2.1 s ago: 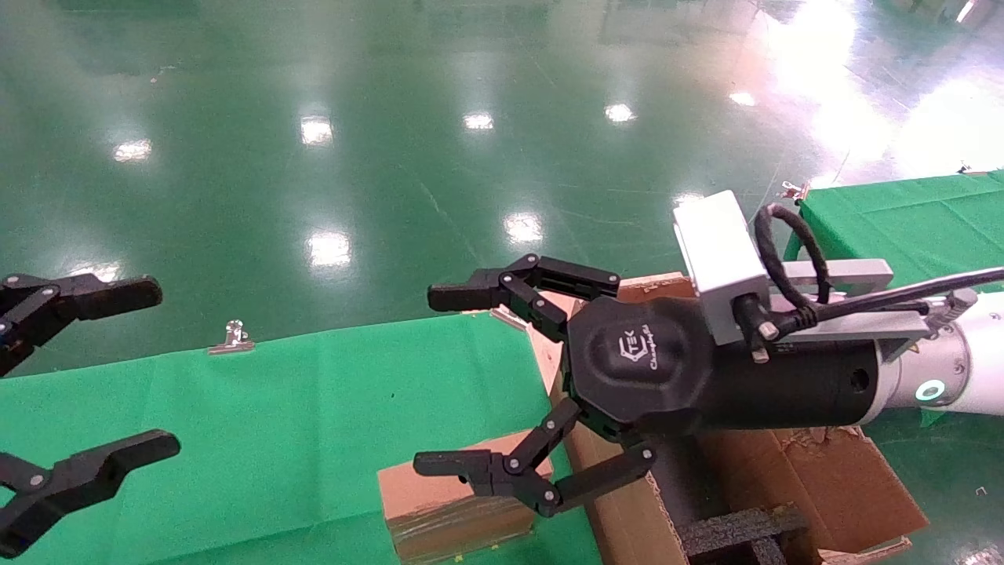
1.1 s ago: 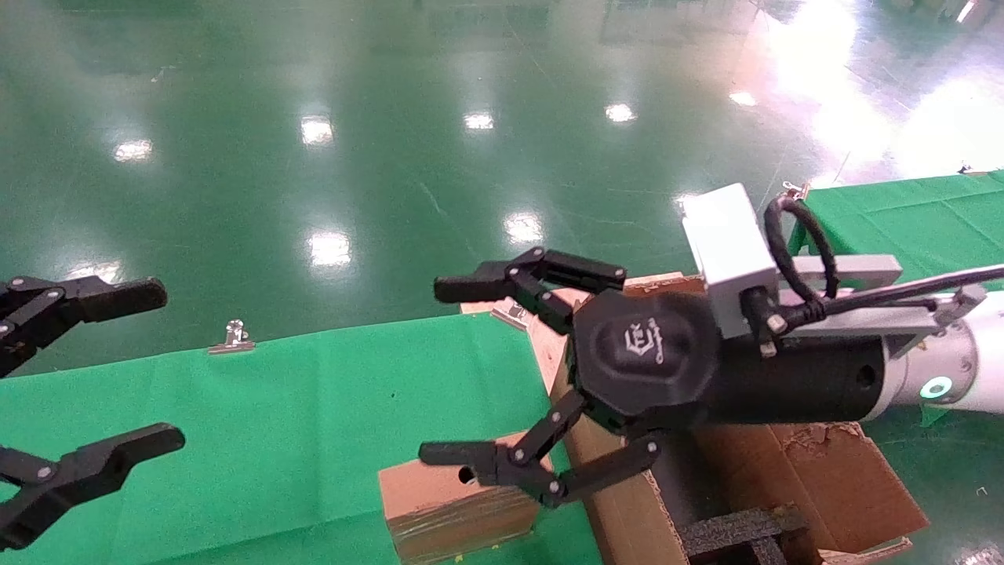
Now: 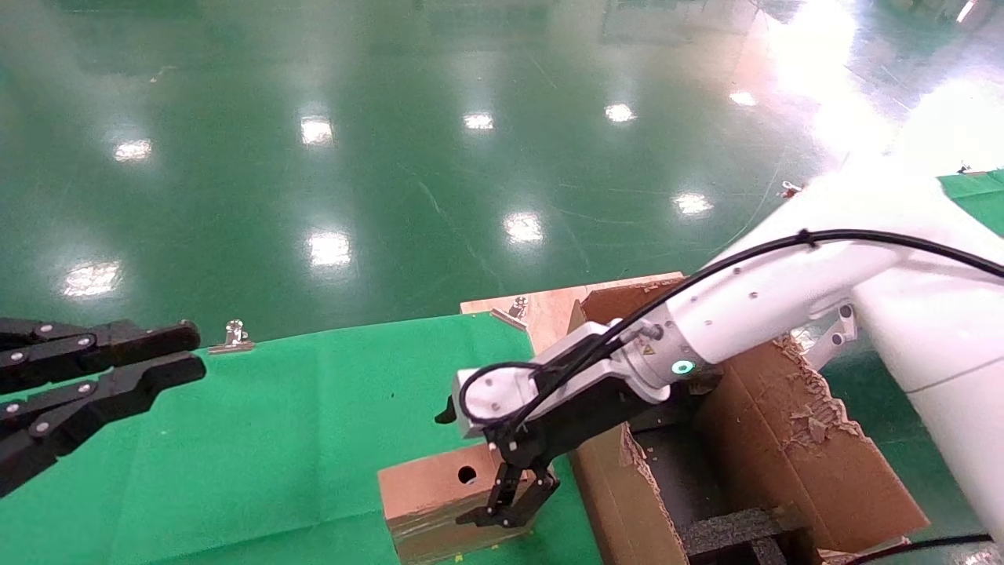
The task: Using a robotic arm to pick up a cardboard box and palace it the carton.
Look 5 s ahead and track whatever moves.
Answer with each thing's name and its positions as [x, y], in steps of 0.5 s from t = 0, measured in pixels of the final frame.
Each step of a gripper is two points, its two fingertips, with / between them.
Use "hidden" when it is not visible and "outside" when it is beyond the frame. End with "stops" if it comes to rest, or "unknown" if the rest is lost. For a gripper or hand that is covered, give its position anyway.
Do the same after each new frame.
small cardboard box: [463, 498] [463, 498] [463, 498] [462, 496] [460, 478] [475, 423] [569, 379] [664, 335] [755, 308] [801, 348] [806, 373]
robot's left gripper: [116, 377]/[109, 339] [116, 361]/[114, 353] [115, 360]/[114, 353] [116, 369]/[111, 345] [111, 397]/[98, 324] [94, 428]/[75, 306] [86, 440]/[65, 301] stops
robot's right gripper: [464, 506]/[446, 427] [487, 506]/[459, 434] [490, 504]/[461, 434] [485, 500]/[461, 441] [475, 488]/[463, 457] [467, 409]/[461, 394] [473, 301]/[467, 287] [575, 283]/[570, 270] [765, 301]/[762, 289] [817, 332]/[815, 320] [809, 355]/[813, 347]

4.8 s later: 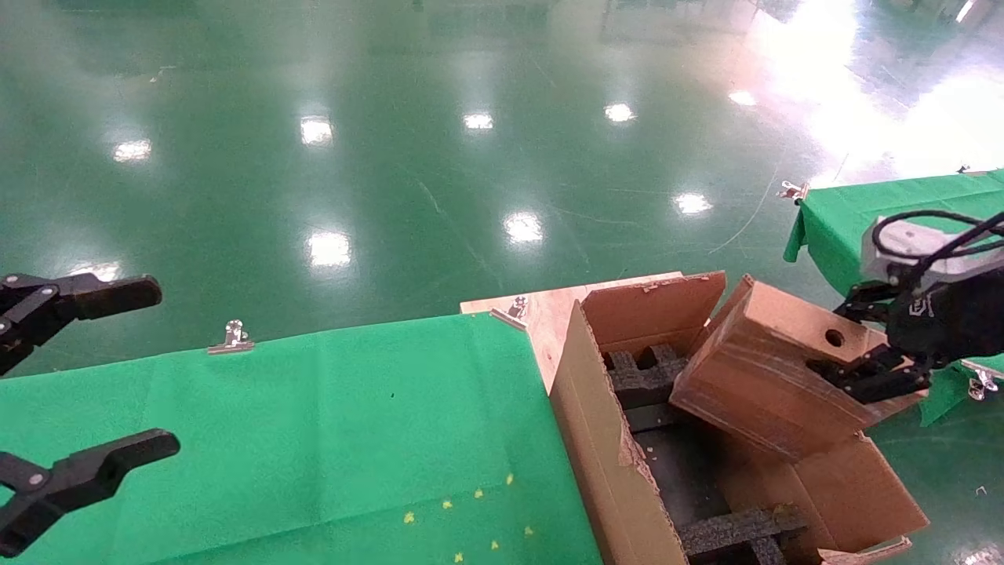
small cardboard box: [797, 370] [819, 377] [819, 395] [812, 408] [796, 402] [782, 391] [773, 410] [758, 424] [750, 435] stops
robot's right gripper: [807, 347]/[808, 337] [821, 357]/[827, 352] [827, 366]/[833, 362] [818, 387]/[826, 384] [794, 372]/[801, 370] [787, 368]/[794, 365] [775, 385]/[782, 383] [754, 405]/[761, 403] [741, 425]/[748, 422] [733, 434]/[739, 431] [731, 435]/[741, 431]

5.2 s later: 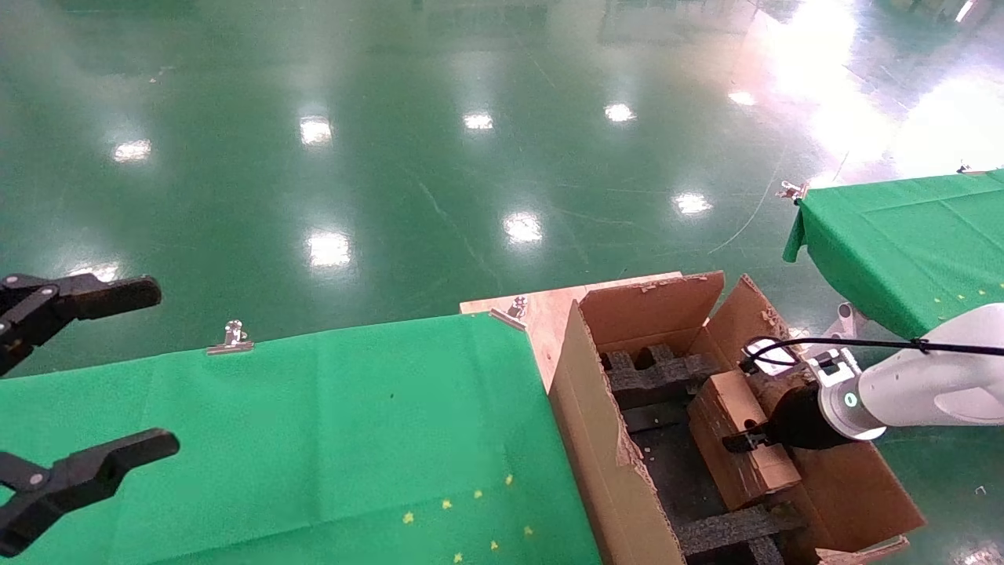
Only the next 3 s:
robot's right gripper: [731, 434]/[745, 427] [726, 416]/[755, 403] [694, 330]/[735, 311] [600, 279]/[637, 257] [566, 277]/[599, 256] [504, 305]/[532, 268] [452, 343]/[473, 279]

